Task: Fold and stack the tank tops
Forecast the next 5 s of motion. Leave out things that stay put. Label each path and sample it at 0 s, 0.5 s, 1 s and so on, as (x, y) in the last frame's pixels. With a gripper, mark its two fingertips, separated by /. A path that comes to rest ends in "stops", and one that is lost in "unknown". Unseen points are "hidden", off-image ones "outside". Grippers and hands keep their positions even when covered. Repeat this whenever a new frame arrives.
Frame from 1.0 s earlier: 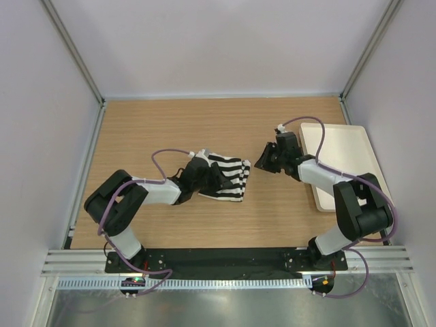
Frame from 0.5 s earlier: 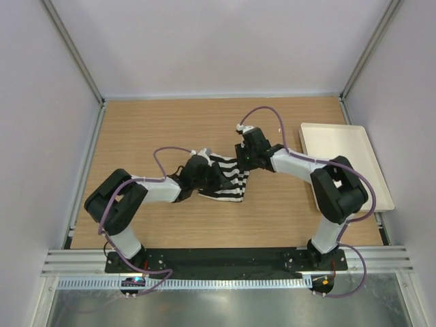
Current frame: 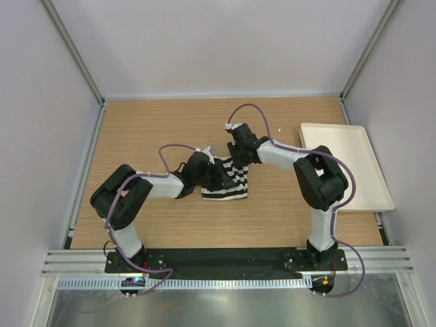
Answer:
black-and-white striped tank top: (225, 178) (225, 178) (225, 178) (225, 178) (225, 178) (226, 179) (227, 178) (231, 172) (234, 166) stops
robot's left gripper: (229, 187)/(235, 184) (229, 187)/(236, 184) (230, 187)/(236, 184) (230, 187)/(236, 184) (230, 187)/(236, 184) (230, 187)/(236, 185) (232, 187)/(237, 185) (232, 186)/(237, 184) (232, 186)/(237, 184) (228, 173)/(236, 170) (209, 160)/(218, 155)
robot's right gripper: (235, 165)/(240, 163) (237, 157)/(237, 157) (234, 157)/(248, 165) (231, 159)/(240, 171) (225, 163)/(233, 175) (225, 161)/(235, 173) (220, 148)/(228, 161) (221, 143)/(222, 150) (241, 132)/(242, 140) (247, 142)/(254, 150) (249, 144)/(256, 150)

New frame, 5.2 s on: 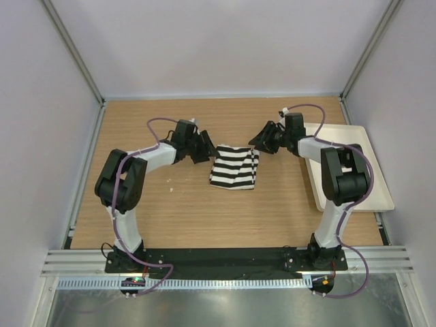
black-and-white striped tank top: (234, 168) (234, 168) (234, 167) (237, 169) (242, 169) (243, 167) (242, 165) (242, 164) (244, 164) stops
robot's left gripper: (210, 159)/(219, 154) (216, 150)/(222, 147) (219, 148)/(220, 148) (228, 144)/(228, 144) (236, 146)/(237, 146) (208, 148)/(214, 145) (212, 144)/(219, 141) (231, 151)/(235, 149) (222, 156)/(227, 153) (235, 173)/(240, 171) (223, 175)/(231, 173)
robot's right gripper: (249, 143)/(255, 148) (247, 149)/(249, 150) (249, 150)/(249, 151) (257, 157)/(257, 157) (267, 161)/(267, 161) (248, 143)/(255, 148) (255, 141)/(262, 144) (252, 160)/(253, 160) (257, 165)/(260, 167) (261, 176)/(263, 177) (267, 169)/(284, 177)

